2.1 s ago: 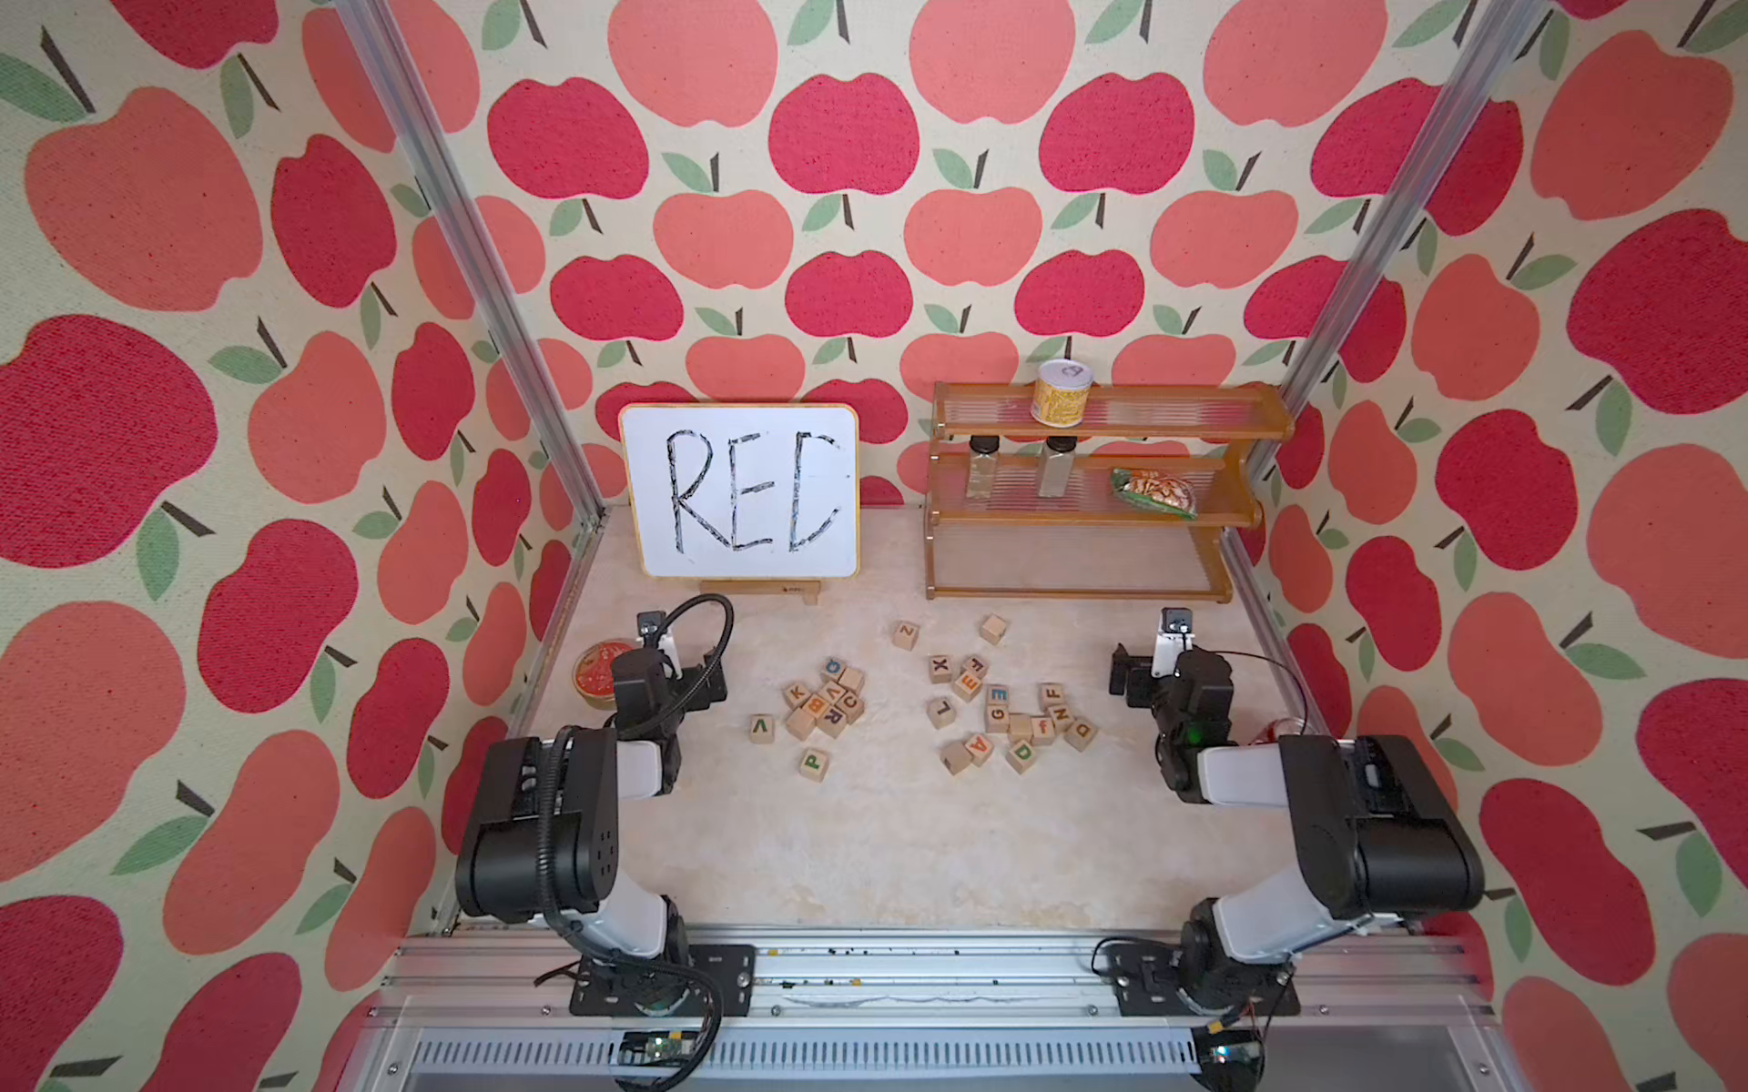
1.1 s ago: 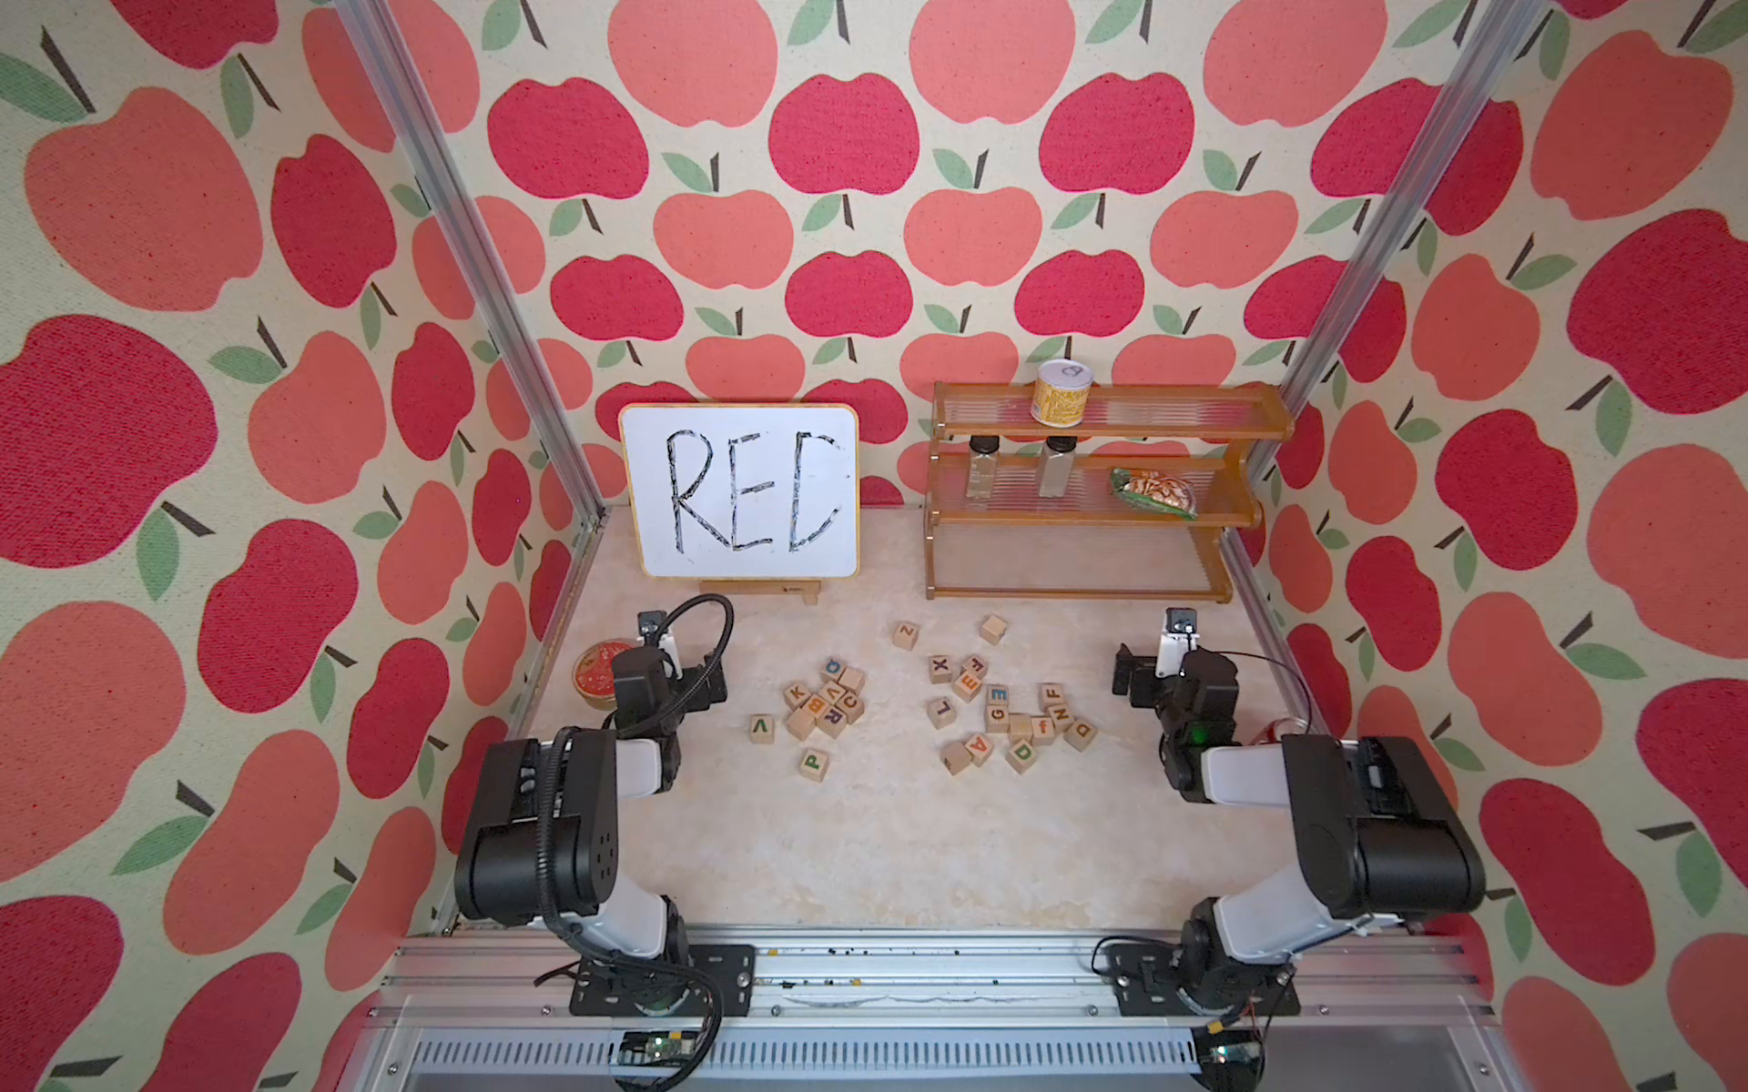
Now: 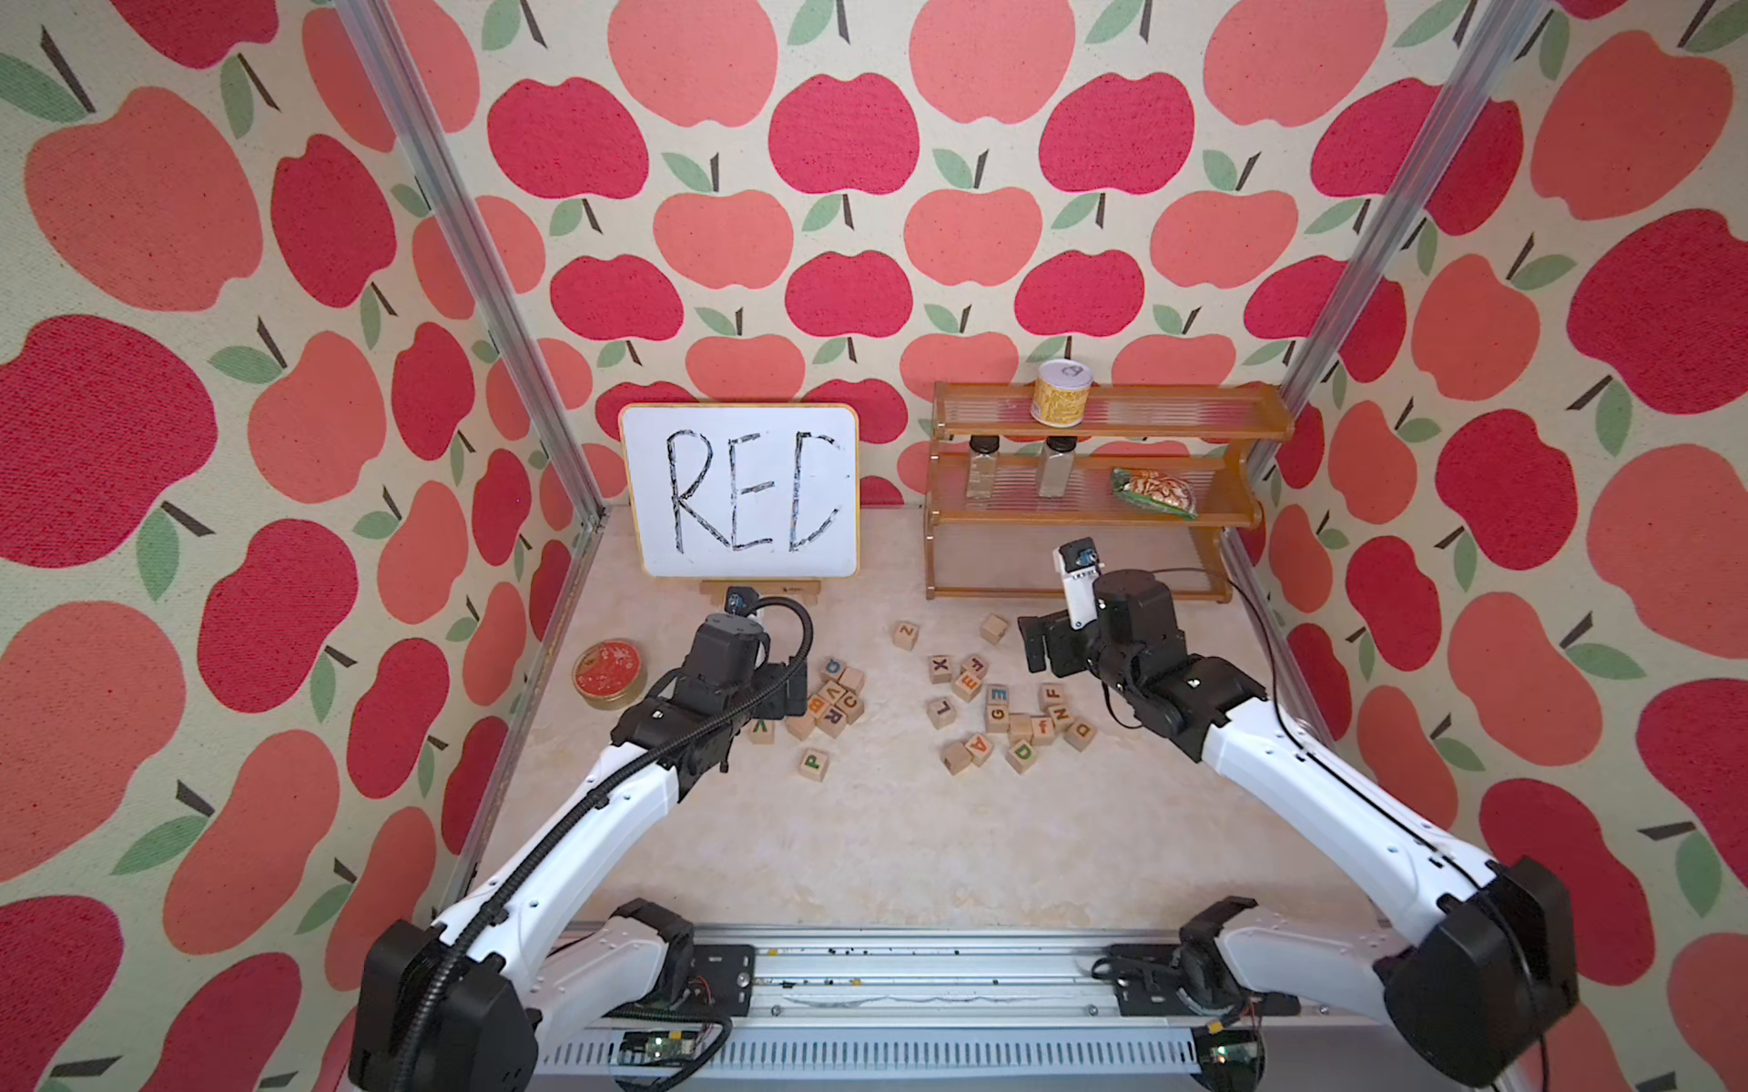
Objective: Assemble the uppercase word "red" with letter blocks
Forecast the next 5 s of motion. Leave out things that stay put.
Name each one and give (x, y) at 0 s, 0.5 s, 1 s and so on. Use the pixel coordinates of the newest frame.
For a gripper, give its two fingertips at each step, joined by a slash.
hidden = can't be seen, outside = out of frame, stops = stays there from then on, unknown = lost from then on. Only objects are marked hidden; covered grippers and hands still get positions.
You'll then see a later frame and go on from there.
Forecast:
robot's left gripper: (729, 664)/(800, 668) (743, 720)/(818, 721) (752, 746)/(827, 736) (795, 734)/(841, 725) (809, 729)/(843, 723) (815, 736)/(849, 732) (803, 733)/(841, 729) (810, 720)/(848, 719) (830, 720)/(856, 722) (842, 727)/(860, 727) (849, 729)/(868, 726)
robot's right gripper: (1020, 621)/(1089, 601) (989, 664)/(1059, 643) (988, 695)/(1060, 681) (985, 697)/(1058, 690) (994, 696)/(1068, 695) (997, 689)/(1071, 689) (999, 689)/(1073, 691) (1001, 687)/(1075, 689) (1002, 687)/(1076, 689) (1002, 690)/(1078, 693) (996, 700)/(1070, 701)

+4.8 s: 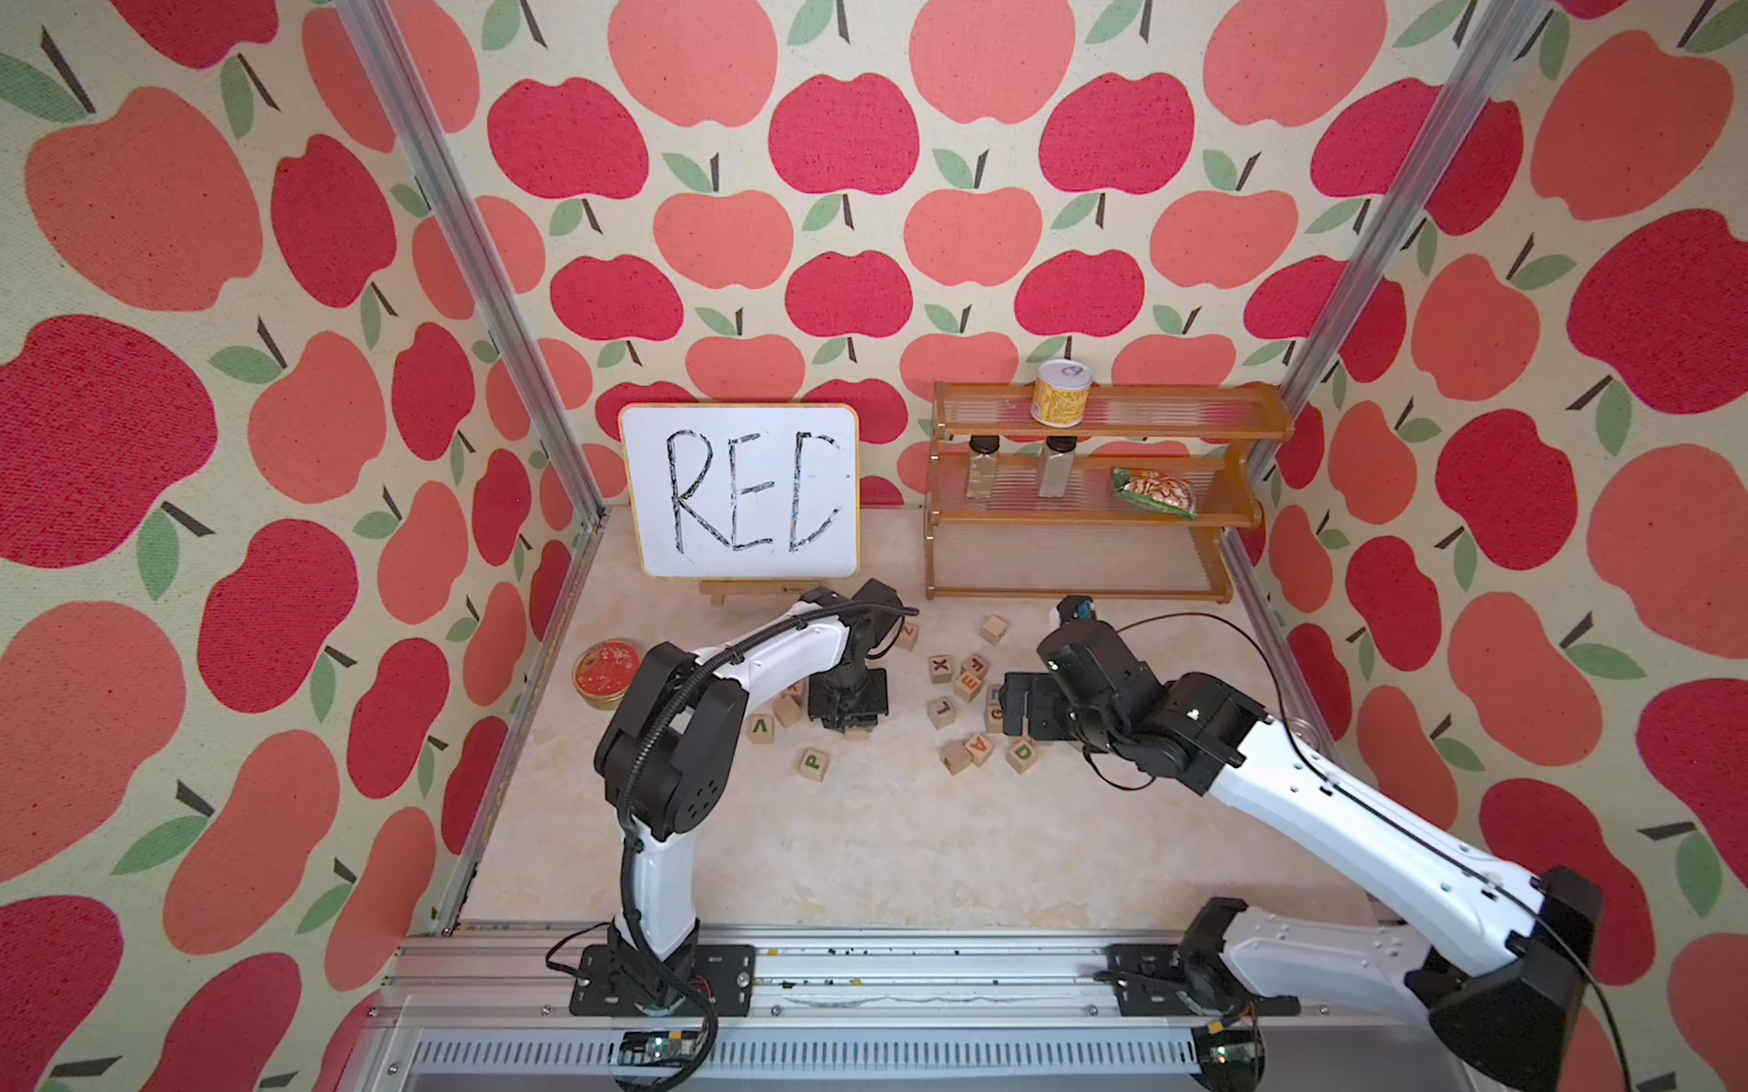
wooden letter R block: (858, 726) (871, 733) hidden hidden hidden hidden hidden (890, 803) (890, 803) hidden hidden
robot's left gripper: (847, 729)/(866, 728) (856, 738)/(874, 732) (870, 752)/(887, 741) (871, 798)/(886, 786) (881, 817)/(902, 798) (860, 835)/(906, 782) (841, 814)/(892, 764) (828, 783)/(898, 765) (835, 774)/(904, 780) (865, 789)/(919, 823) (866, 779)/(900, 817)
robot's right gripper: (1001, 694)/(1075, 696) (988, 714)/(1061, 712) (984, 733)/(1058, 728) (986, 761)/(1060, 752) (973, 786)/(1044, 770) (971, 802)/(1039, 780) (975, 809)/(1043, 786) (970, 825)/(1034, 796) (970, 836)/(1032, 803) stops

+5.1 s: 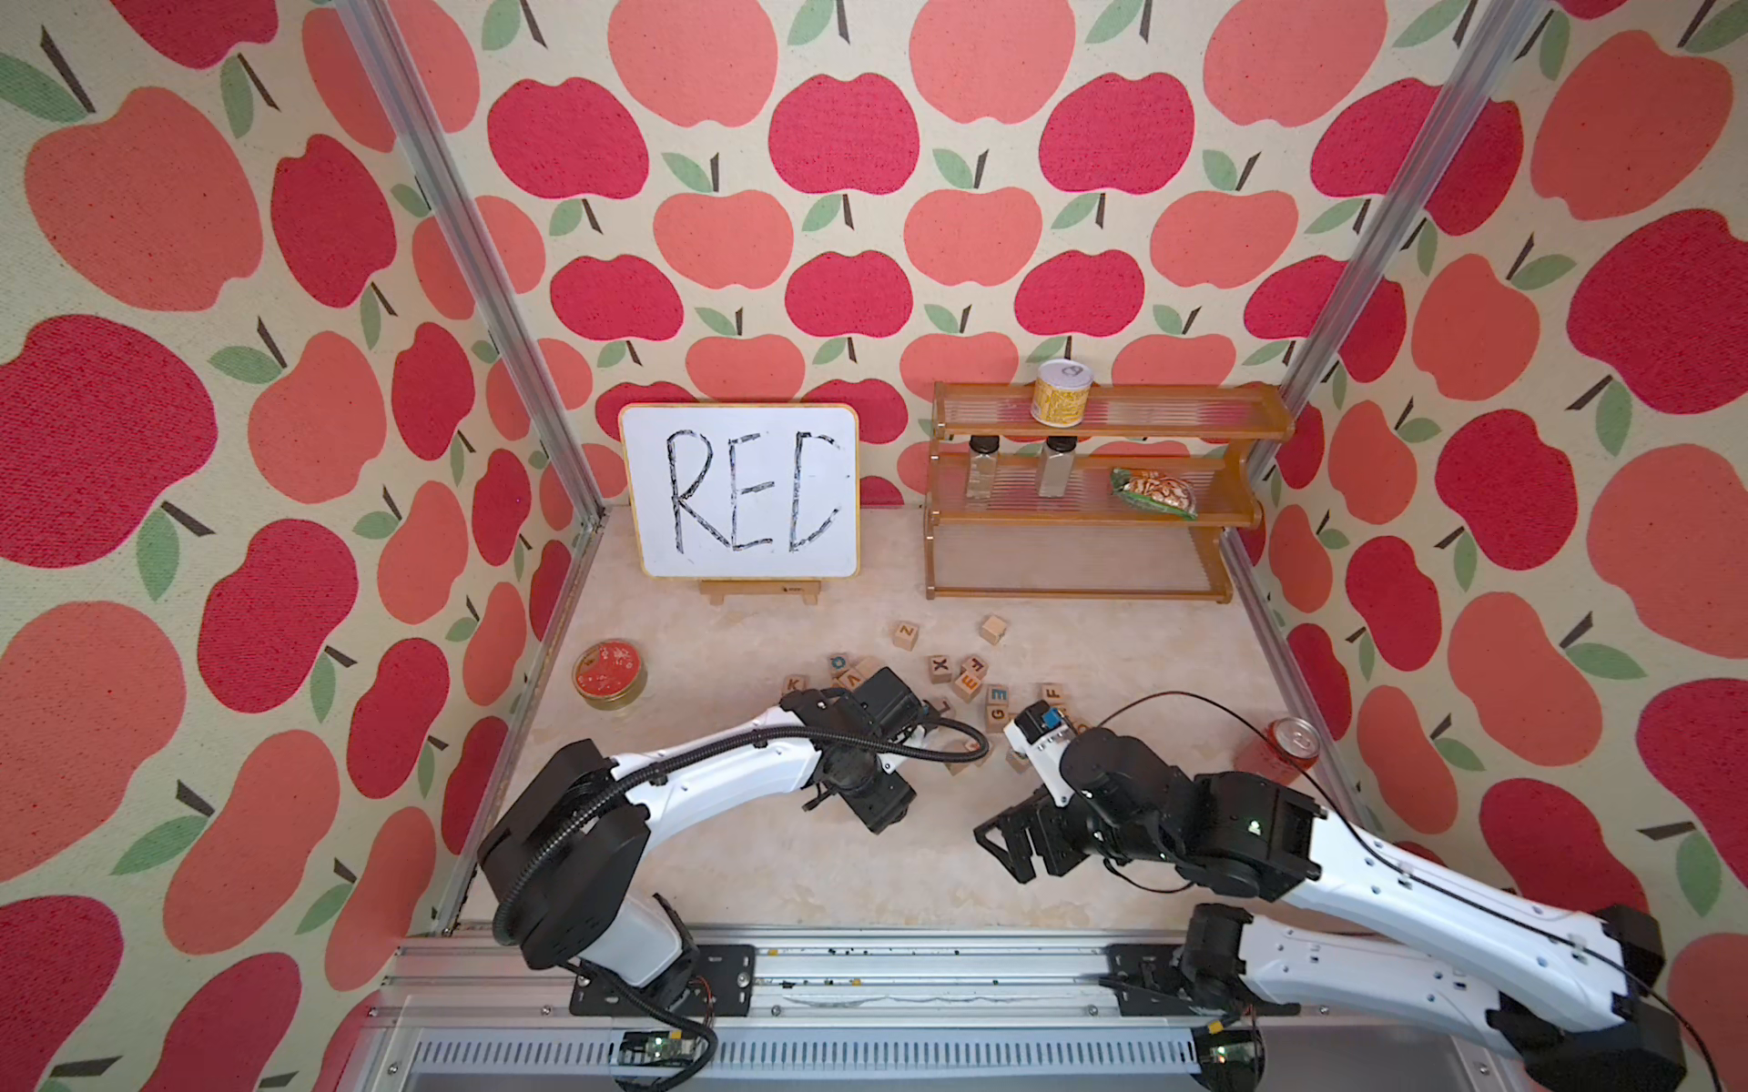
robot's left gripper: (868, 778)/(900, 815) (874, 789)/(898, 818) (881, 790)/(896, 809) (887, 771)/(902, 782) (882, 765)/(899, 773) (868, 773)/(888, 776) (878, 791)/(898, 793) (874, 805)/(894, 807) (869, 809)/(888, 811) (868, 810)/(888, 811) (847, 812)/(895, 815)
robot's right gripper: (976, 836)/(1033, 801) (978, 831)/(1036, 798) (979, 829)/(1037, 796) (978, 828)/(1037, 796) (961, 813)/(1024, 789) (953, 802)/(1017, 785) (954, 831)/(1013, 806) (976, 845)/(1030, 816) stops

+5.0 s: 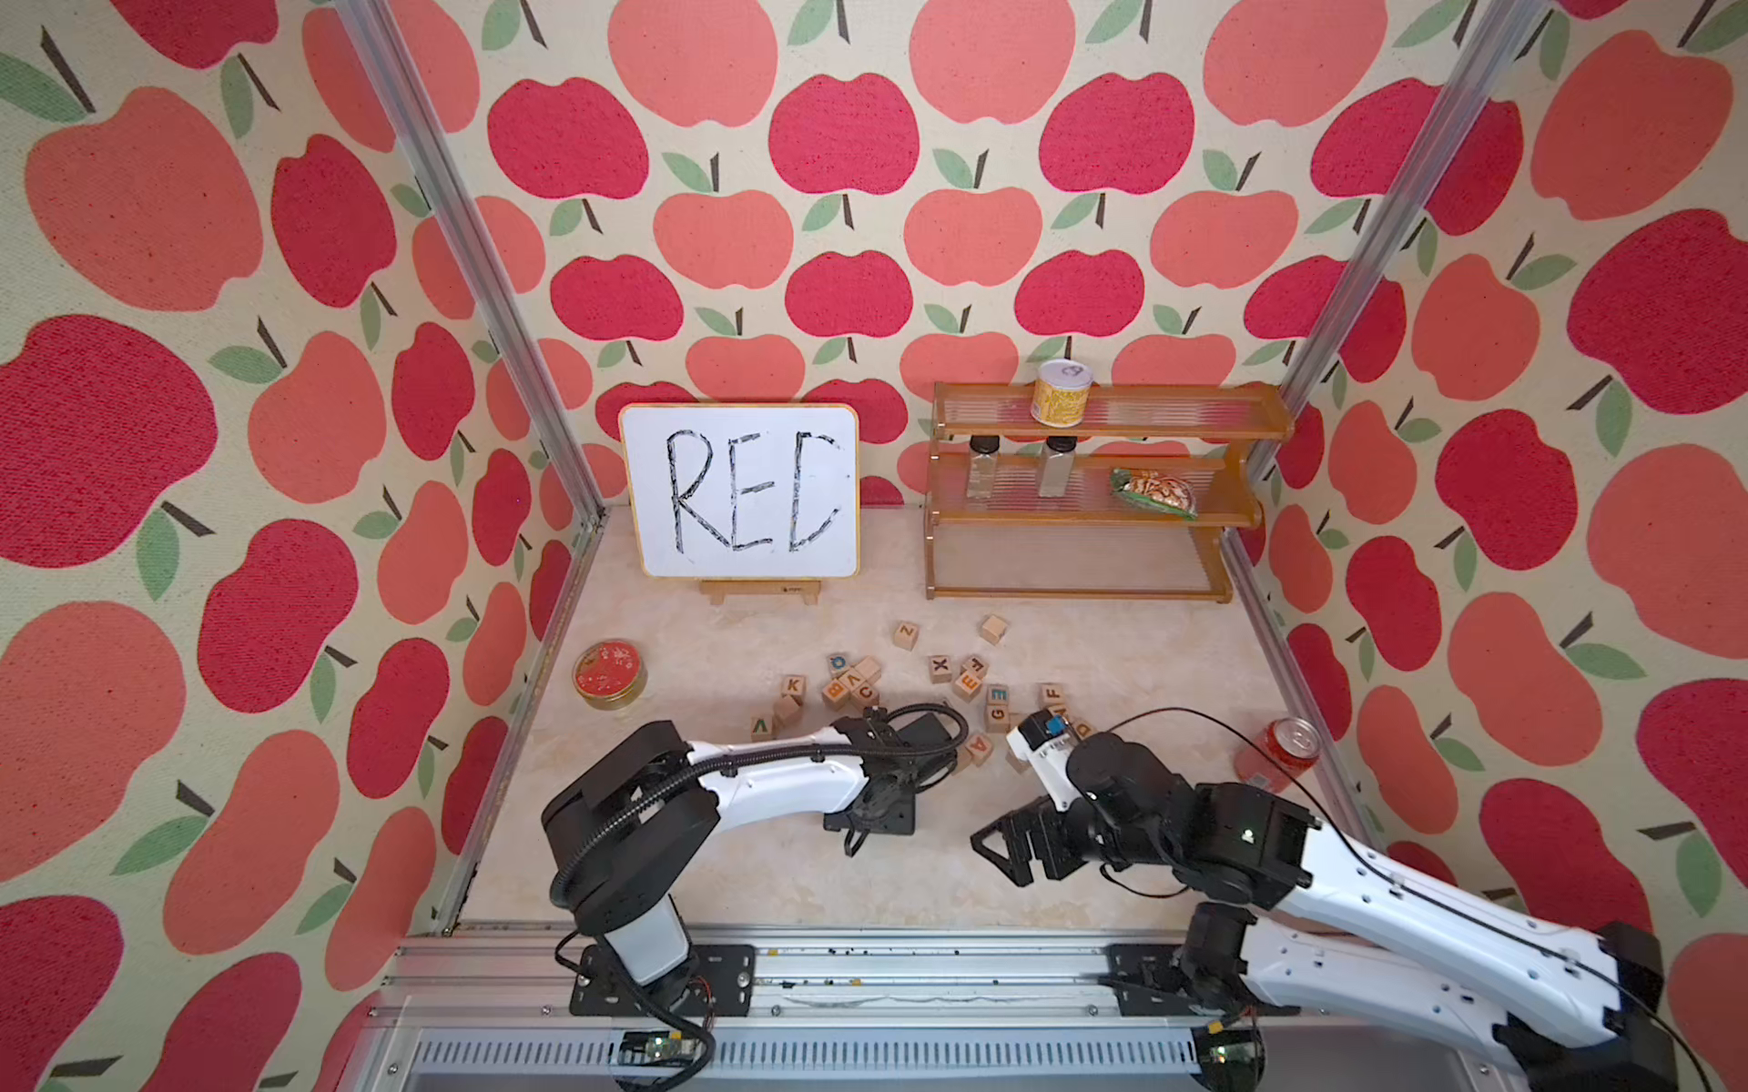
robot's left gripper: (847, 812)/(895, 815) (819, 778)/(892, 775) (782, 750)/(858, 744) (787, 732)/(863, 734) (806, 714)/(877, 728) (831, 690)/(898, 711) stops
robot's right gripper: (973, 842)/(1027, 815) (973, 800)/(1029, 781) (984, 760)/(1044, 753) (988, 724)/(1054, 726) (985, 699)/(1053, 704) (986, 690)/(1050, 695) (988, 682)/(1028, 684) (984, 687)/(1018, 689) (989, 696)/(1008, 698) (996, 699)/(1016, 698) (1000, 690)/(1020, 684)

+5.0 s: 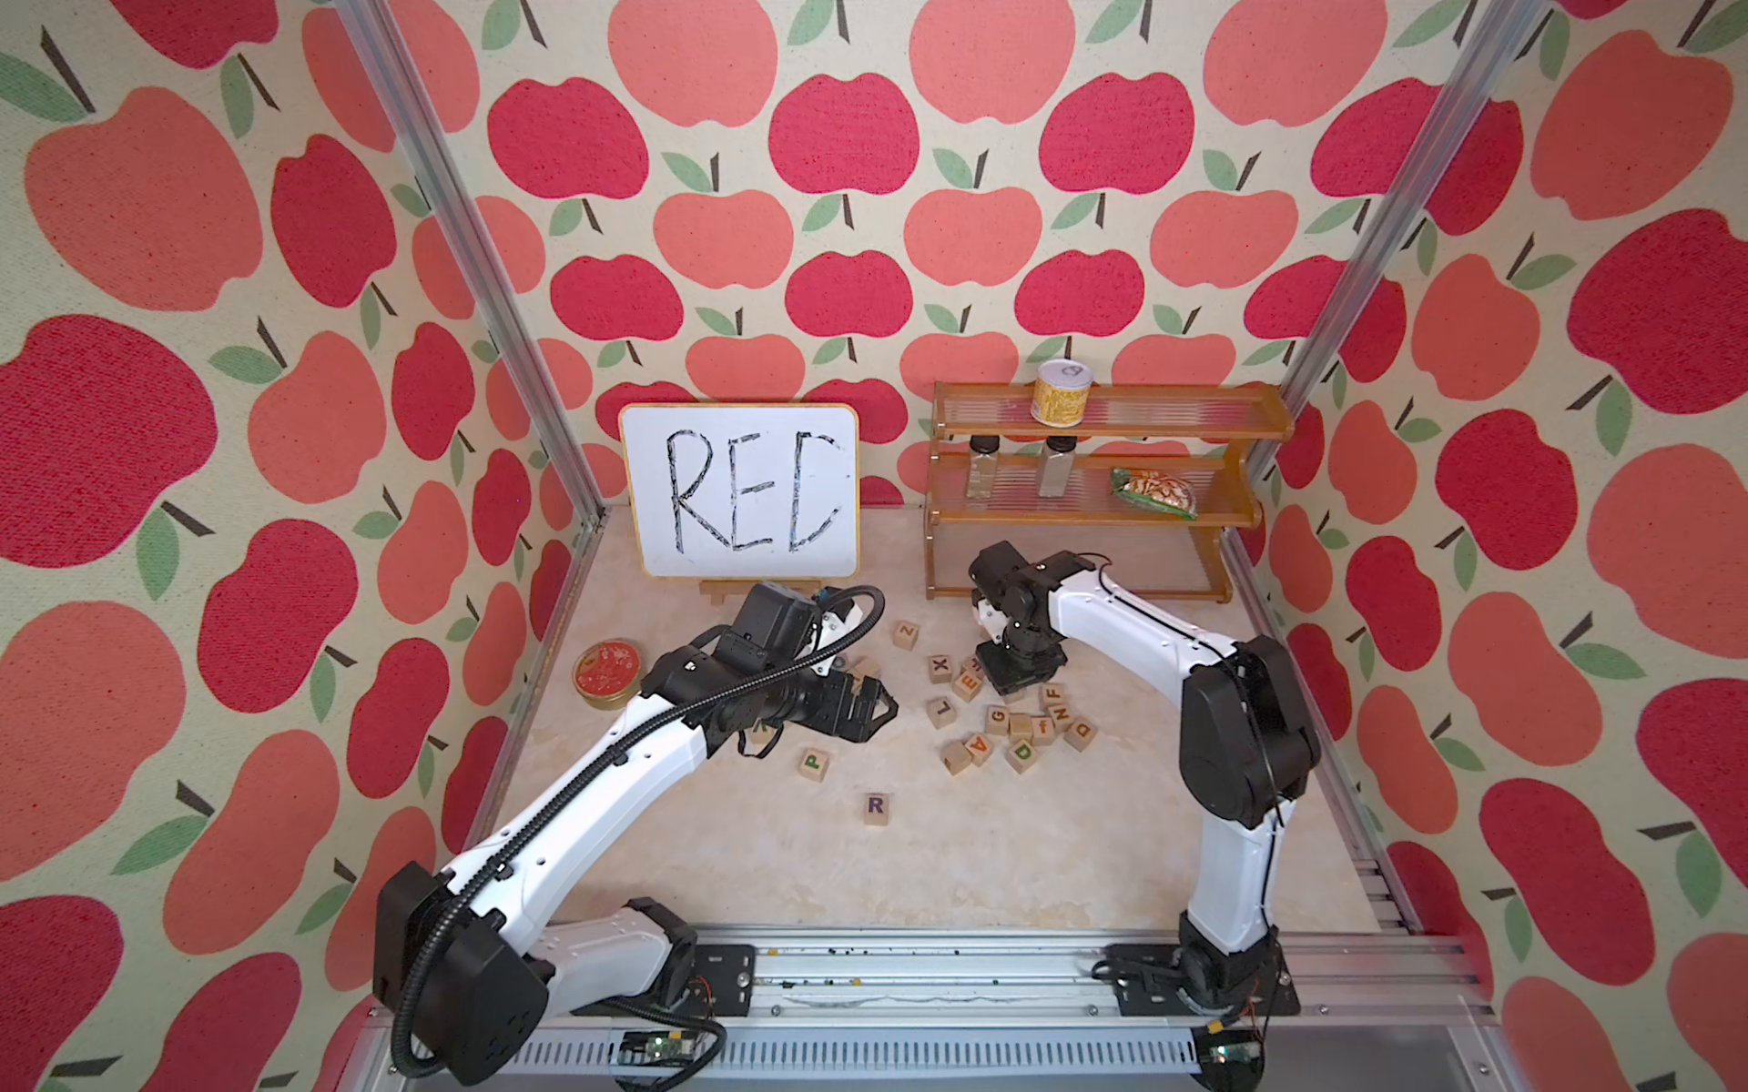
robot's left gripper: (830, 689)/(892, 709) (820, 709)/(881, 731) (808, 733)/(869, 755) (788, 758)/(851, 779) (775, 775)/(840, 792) (769, 781)/(835, 796) (769, 781)/(835, 796) (776, 776)/(843, 793) (791, 771)/(854, 797) (803, 763)/(863, 795) (815, 764)/(872, 801)
robot's right gripper: (999, 690)/(1018, 683) (977, 702)/(994, 690) (957, 735)/(972, 720) (945, 777)/(959, 758) (938, 816)/(950, 795) (938, 833)/(950, 813) (937, 835)/(952, 808) (919, 838)/(964, 782) (913, 821)/(978, 788) (912, 812)/(985, 808) (931, 821)/(980, 837)

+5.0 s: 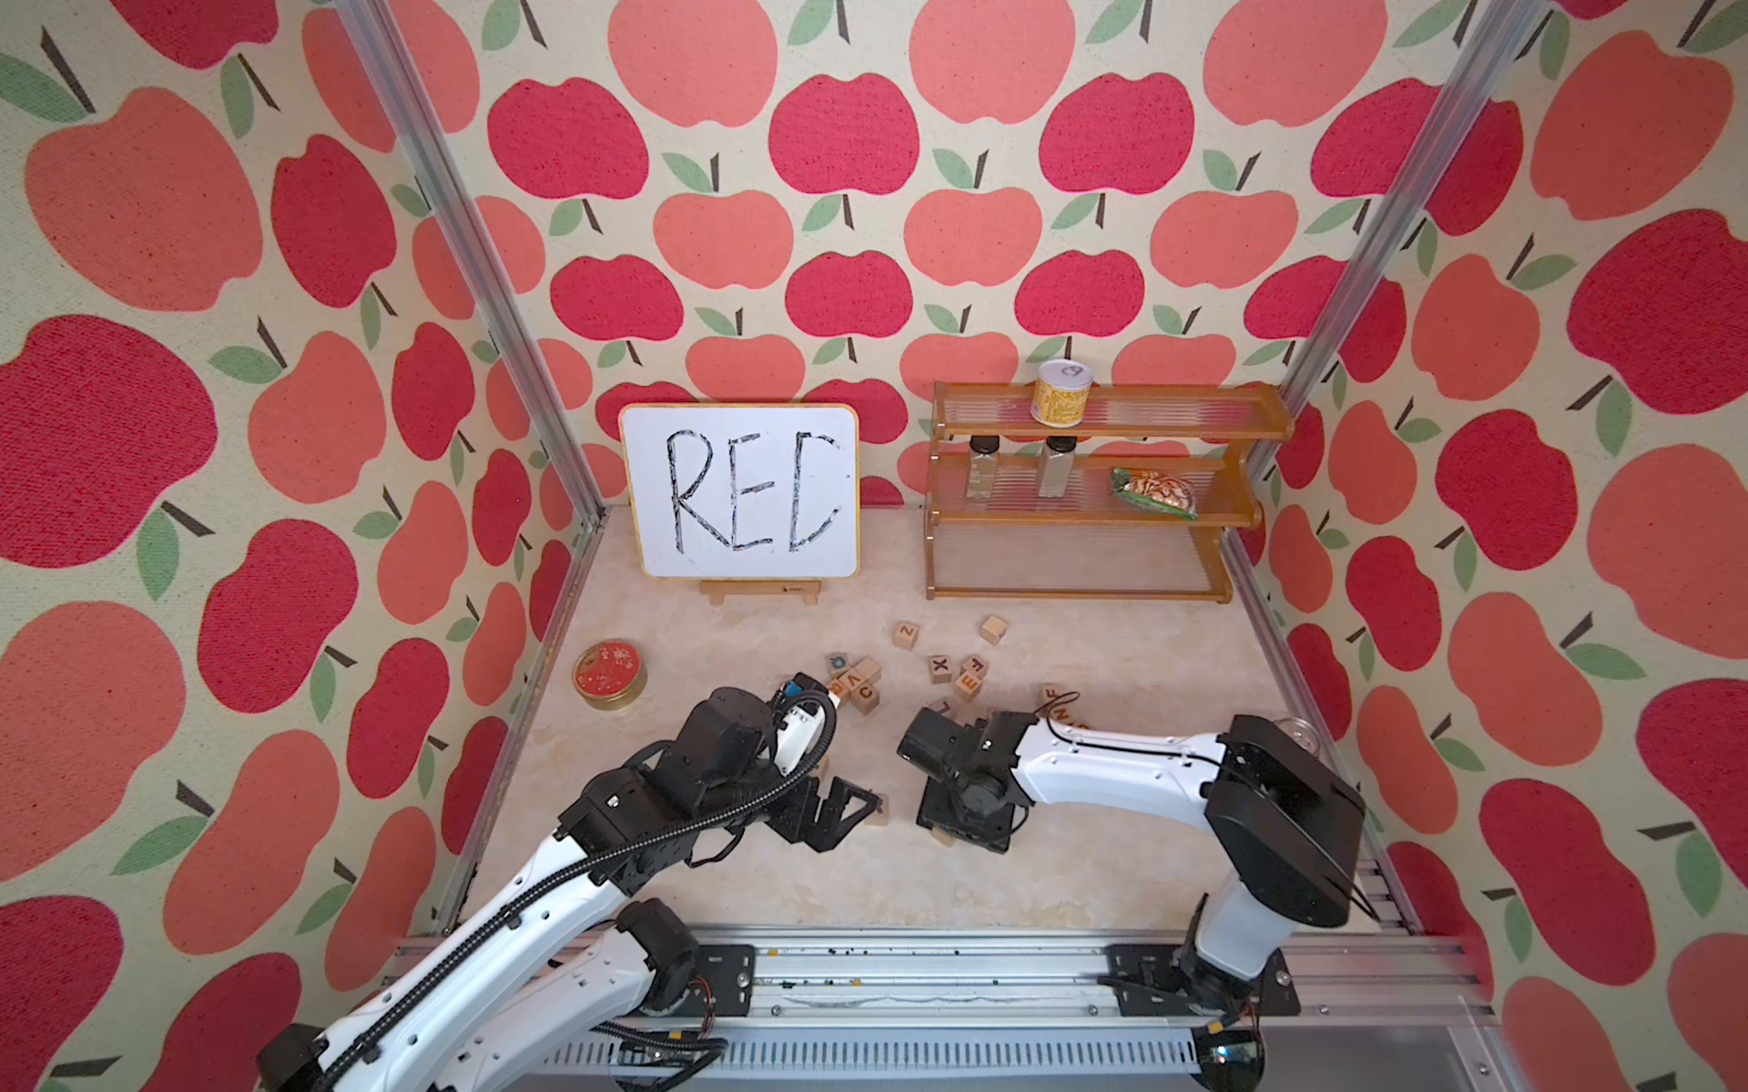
wooden letter E block: (945, 827) (948, 827) (935, 809) (929, 792) (923, 794) (912, 808) stops
robot's left gripper: (815, 764)/(872, 801) (820, 765)/(875, 804) (819, 764)/(874, 803) (805, 763)/(863, 799) (786, 764)/(848, 796) stops
robot's right gripper: (931, 821)/(978, 838) (937, 821)/(958, 830) (925, 803)/(947, 809) (917, 787)/(939, 788) (912, 793)/(934, 793) (901, 809)/(923, 809) (895, 807)/(918, 807) (891, 807)/(918, 807) (891, 805)/(920, 806) (898, 800)/(921, 801) (901, 785)/(930, 787)

